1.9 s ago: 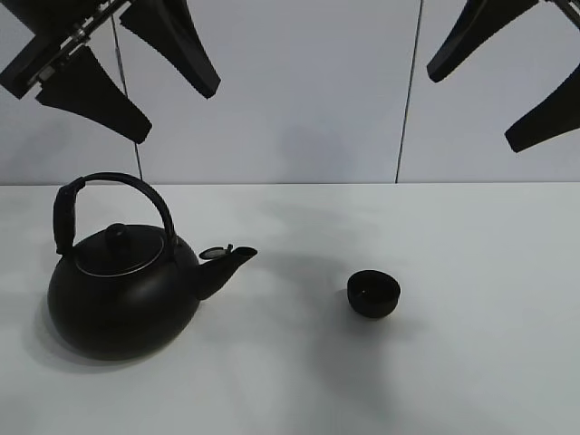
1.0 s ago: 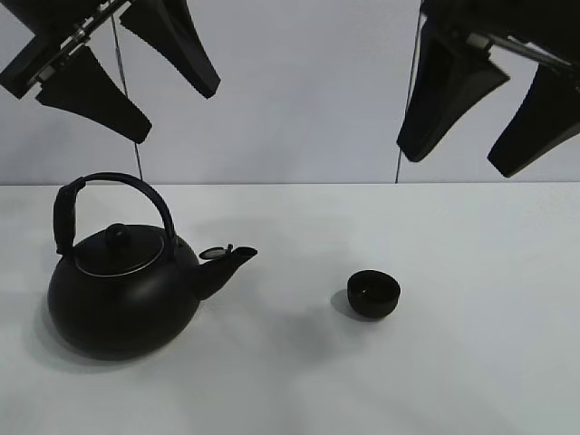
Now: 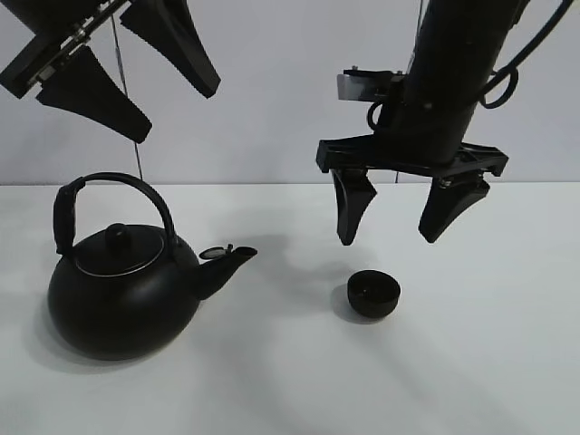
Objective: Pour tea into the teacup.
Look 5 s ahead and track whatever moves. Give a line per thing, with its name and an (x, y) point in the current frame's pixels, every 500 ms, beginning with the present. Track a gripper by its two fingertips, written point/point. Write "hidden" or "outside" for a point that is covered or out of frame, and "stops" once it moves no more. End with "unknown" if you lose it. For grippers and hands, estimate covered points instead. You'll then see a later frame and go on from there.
small black teacup: (373, 294) (373, 294) (373, 294) (373, 294) (373, 294) (373, 291) (346, 247) (306, 248) (294, 279) (297, 276) (303, 265)
right gripper: (346, 242)/(428, 239) (341, 271)/(422, 263) (336, 299)/(416, 288) (330, 307)/(407, 296) (334, 314)/(403, 303) (344, 312)/(402, 303) (318, 263)/(374, 260) (278, 268)/(336, 260) (269, 302)/(325, 288) (271, 298)/(327, 287) (275, 284)/(331, 278)

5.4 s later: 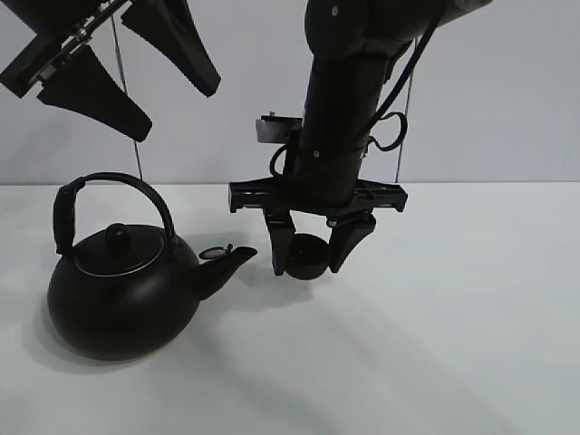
small black teacup: (306, 256) (302, 260) (303, 276) (306, 282) (305, 277) (300, 274) (293, 274) stops
right gripper: (278, 274)/(333, 271) (276, 276)/(328, 275) (276, 291)/(331, 291) (280, 298)/(334, 295) (271, 289)/(336, 286) (265, 284)/(337, 280) (266, 278)/(339, 274) (289, 234)/(363, 233) (367, 149)/(445, 153) (450, 155)/(535, 169) (511, 159)/(578, 190)

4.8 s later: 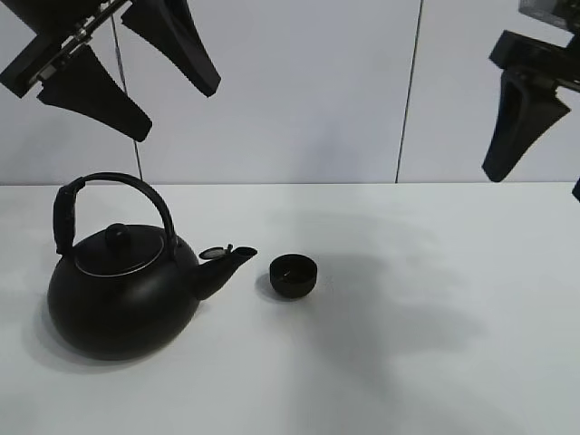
left gripper: (146, 133)/(214, 89) (146, 133)/(214, 89) (146, 133)/(214, 88) (148, 122)/(215, 79) (142, 75)/(202, 41) (92, 20)/(137, 11) (58, 47)/(63, 35) (34, 74)/(22, 57) (13, 68)/(6, 58) (27, 103)/(9, 95) (63, 164)/(24, 155)
right gripper: (492, 178)/(578, 199) (528, 140)/(578, 181) (511, 125)/(578, 179) (503, 118)/(578, 176) (504, 118)/(578, 176) (505, 117)/(578, 175) (507, 118)/(578, 176) (509, 119)/(578, 177) stops

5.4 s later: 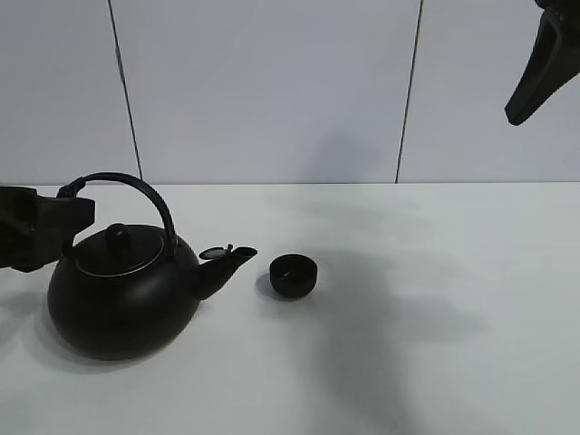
black teapot with arched handle: (130, 283) (130, 283) (128, 282) (127, 282) (127, 282) (114, 269) (145, 231) (174, 195) (164, 198) (197, 215) (194, 219)
left gripper: (92, 213)/(36, 203) (101, 221)/(47, 209) (90, 222)/(54, 214) (82, 223)/(60, 217) (82, 223)/(60, 217) (78, 200)/(57, 194) (109, 163)/(89, 158) (138, 128)/(119, 122) (150, 144)/(115, 127) (171, 159)/(151, 145) (169, 156)/(157, 145)

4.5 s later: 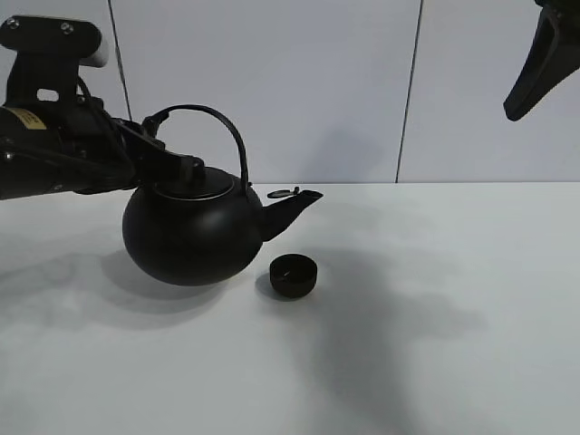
black teapot with arched handle: (198, 216) (194, 219) (190, 220) (185, 220) (181, 220) (177, 219) (180, 223) (182, 225) (178, 224) (173, 222) (174, 222)
left gripper: (172, 160)/(152, 146) (169, 156)/(157, 145) (166, 156)/(153, 146) (162, 156)/(149, 146) (159, 156)/(146, 147) (154, 154)/(141, 145) (159, 157)/(146, 148) (162, 159)/(150, 150) (159, 158)/(146, 149) (153, 157)/(140, 148) (153, 157)/(140, 148)

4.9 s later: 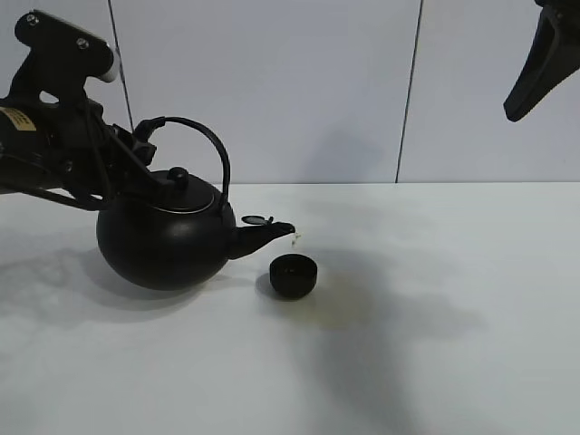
black teapot with arched handle: (173, 222) (174, 221) (152, 228) (136, 236) (139, 252) (138, 268) (137, 281) stops
left gripper: (153, 157)/(140, 148) (152, 157)/(139, 148) (117, 163)/(99, 155) (89, 173)/(67, 165) (90, 192)/(68, 185) (91, 208)/(70, 201) (96, 214)/(71, 207) (106, 201)/(71, 192) (90, 231)/(41, 223) (109, 108)/(58, 98) (126, 66)/(119, 48)

